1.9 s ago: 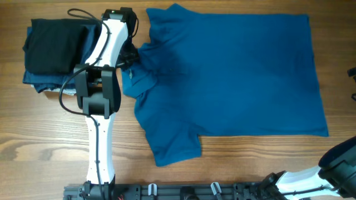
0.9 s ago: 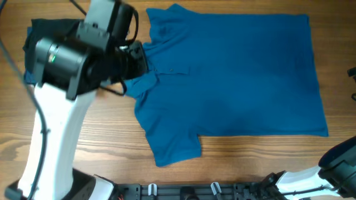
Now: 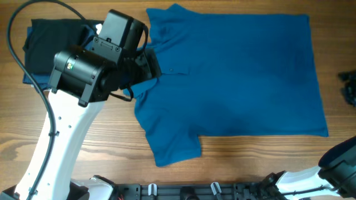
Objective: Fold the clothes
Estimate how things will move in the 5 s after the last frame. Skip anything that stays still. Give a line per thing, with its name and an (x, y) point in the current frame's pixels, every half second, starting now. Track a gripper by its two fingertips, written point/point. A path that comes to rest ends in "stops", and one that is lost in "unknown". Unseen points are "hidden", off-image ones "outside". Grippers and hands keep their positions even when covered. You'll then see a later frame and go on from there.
robot's left gripper: (121, 73)/(153, 64) (123, 62)/(156, 52) (120, 71)/(152, 64) (108, 69)/(138, 58) (110, 69)/(140, 59) (118, 71)/(147, 60) (128, 111)/(154, 102) (152, 159)/(174, 154) (151, 164)/(166, 158) (149, 162)/(168, 154) (156, 158)/(156, 158)
robot's right gripper: (338, 80)/(340, 89) (329, 111)/(335, 122) (320, 121)/(329, 137) (317, 123)/(326, 138) (317, 123)/(325, 137) (320, 126)/(320, 127) (320, 126)/(320, 127) (319, 126)/(320, 126) stops

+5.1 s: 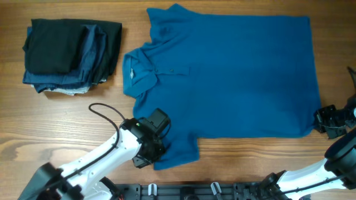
blue polo shirt: (225, 79) (223, 80) (221, 81) (221, 78) (223, 69) (224, 66) (224, 66) (224, 66) (224, 66) (223, 66) (223, 69)
robot's left gripper: (154, 160)/(154, 160) (152, 158)/(152, 158) (151, 156)/(151, 156) (145, 110)/(145, 110) (145, 67)/(145, 67) (150, 67)/(150, 67) (143, 64)/(157, 60) (140, 65)/(142, 64) (147, 90)/(147, 90) (150, 100)/(150, 100) (143, 112)/(143, 112)
robot's right gripper: (314, 127)/(314, 128) (327, 124)/(327, 125) (331, 125)/(331, 125) (337, 106)/(337, 106) (327, 88)/(328, 89) (308, 76)/(308, 76) (305, 63)/(315, 72) (306, 76)/(312, 80) (305, 88)/(305, 89) (303, 91)/(303, 91) (307, 102)/(307, 102)

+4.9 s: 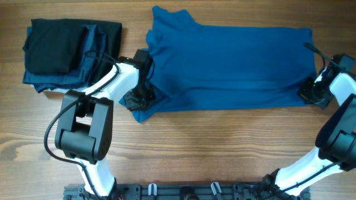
robot's left gripper: (144, 110)/(144, 110) (143, 114)/(143, 114) (144, 88)/(144, 88) (144, 88)/(144, 88) (144, 89)/(144, 89) (143, 89)/(143, 89) (143, 90)/(143, 90) (142, 91)/(142, 91) (160, 83)/(160, 83) (177, 93)/(182, 95) (178, 93)/(185, 99)
robot's right gripper: (305, 99)/(305, 100) (315, 106)/(315, 106) (320, 94)/(320, 95) (314, 83)/(319, 93) (306, 85)/(309, 94) (308, 82)/(310, 88) (308, 76)/(308, 76) (303, 56)/(308, 67) (313, 75)/(320, 85) (311, 81)/(326, 102) (311, 81)/(326, 102)

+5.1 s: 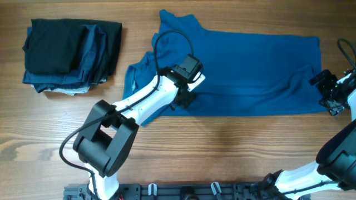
robot's left gripper: (178, 93)/(186, 100) (176, 92)/(184, 101) (174, 92)/(179, 98) (176, 95)/(176, 95) (179, 73)/(180, 74) (174, 63)/(179, 66) (150, 49)/(162, 49) (152, 69)/(157, 67) (154, 77)/(162, 72) (156, 78)/(163, 73) (162, 78)/(165, 75)

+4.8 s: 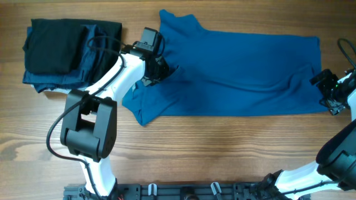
robot's left gripper: (159, 79)/(166, 74) (161, 75)/(162, 74) (163, 62)/(166, 60) (162, 39)/(165, 38) (169, 79)/(169, 79) (174, 68)/(174, 68) (175, 54)/(175, 54) (138, 50)/(139, 49) (134, 68)/(135, 67) (133, 78)/(135, 77) (133, 78)/(135, 77)
robot's right gripper: (312, 81)/(327, 102) (312, 81)/(327, 102) (312, 80)/(327, 102) (312, 80)/(327, 102) (312, 80)/(327, 102) (312, 80)/(327, 102) (312, 80)/(327, 102) (315, 75)/(329, 96) (309, 61)/(328, 65) (306, 64)/(318, 64) (305, 66)/(315, 66)

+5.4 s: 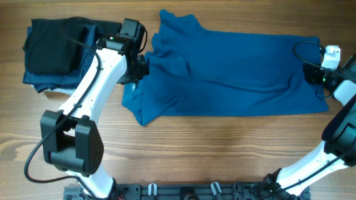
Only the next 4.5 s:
robot's left gripper: (133, 78)/(135, 77) (133, 78)/(135, 77) (133, 77)/(136, 76) (133, 77)/(136, 76) (133, 77)/(136, 76) (133, 77)/(136, 76) (133, 79)/(137, 78) (134, 80)/(140, 78) (140, 83)/(140, 83) (138, 84)/(138, 84)
robot's right gripper: (304, 66)/(316, 66) (306, 68)/(310, 68) (315, 67)/(315, 67) (311, 65)/(325, 67) (304, 64)/(315, 66) (307, 67)/(307, 67) (318, 67)/(318, 68) (311, 67)/(318, 69) (311, 62)/(322, 64) (301, 64)/(312, 66)

